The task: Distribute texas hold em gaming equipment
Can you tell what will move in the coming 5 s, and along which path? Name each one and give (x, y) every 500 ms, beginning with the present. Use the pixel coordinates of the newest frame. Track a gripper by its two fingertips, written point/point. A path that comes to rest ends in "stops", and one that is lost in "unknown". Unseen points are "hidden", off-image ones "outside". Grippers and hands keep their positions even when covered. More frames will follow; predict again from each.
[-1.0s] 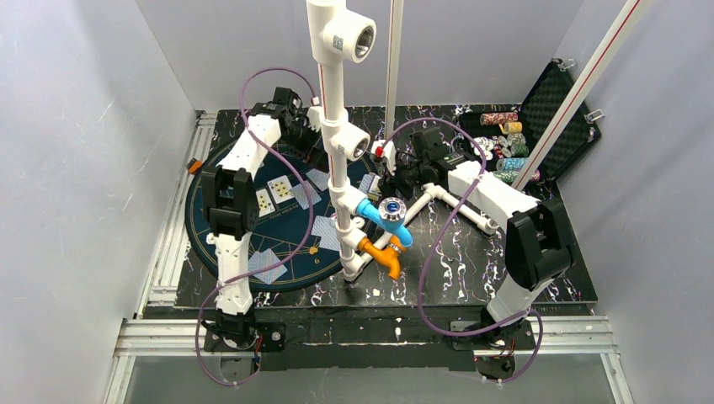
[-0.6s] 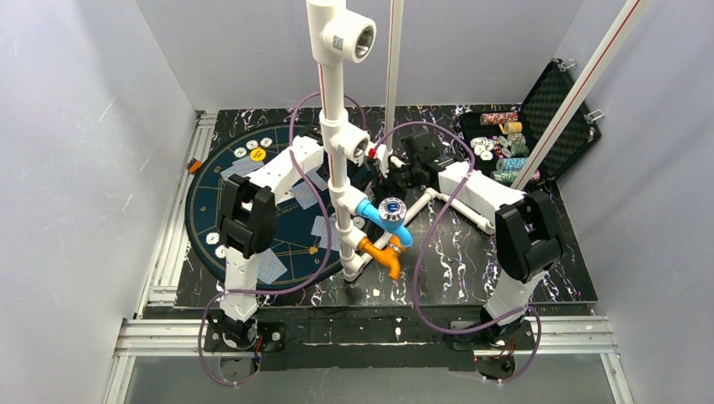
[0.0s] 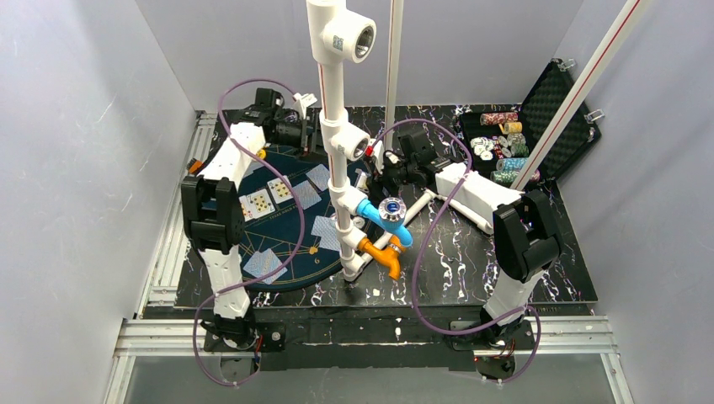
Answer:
blue and yellow card box: (360, 181) (358, 181) (357, 177) (356, 172) (310, 144) (293, 138) stops
left gripper: (332, 155)/(335, 142) (345, 171)/(349, 162) (347, 173)/(351, 165) (345, 171)/(348, 163) (297, 148)/(299, 142) (280, 144)/(283, 138) (286, 147)/(294, 134) (321, 136)/(326, 128) (326, 153)/(333, 146) (334, 152)/(340, 147) (317, 158)/(324, 152)
right gripper: (368, 189)/(364, 176) (367, 187)/(363, 175) (367, 185)/(363, 172) (367, 182)/(362, 169) (375, 187)/(365, 172) (378, 190)/(367, 174) (379, 191)/(368, 176) (382, 195)/(371, 183) stops

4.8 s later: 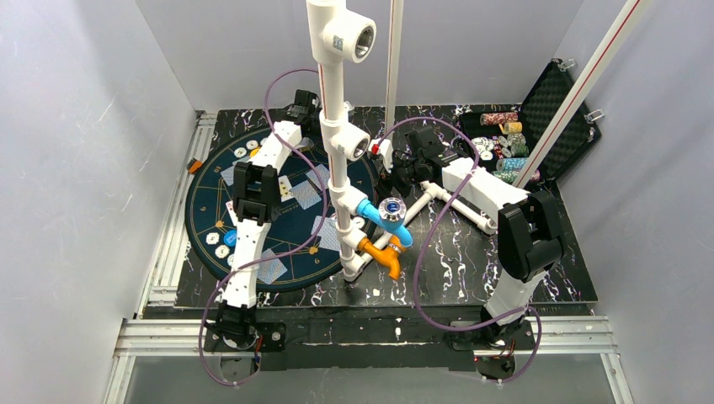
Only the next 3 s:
dark triangular marker: hidden (292, 166) (283, 200) (270, 225) (267, 233) stops
left gripper: (337, 151)/(344, 146) (295, 166)/(303, 158) (276, 203)/(285, 195) (264, 228)/(273, 221) (262, 240)/(272, 231) (263, 228)/(273, 219) (252, 191)/(263, 183)
right gripper: (382, 195)/(371, 183) (388, 197)/(379, 186) (393, 199)/(384, 189) (395, 200)/(385, 190) (395, 200)/(385, 190) (398, 197)/(387, 187) (415, 195)/(404, 184)

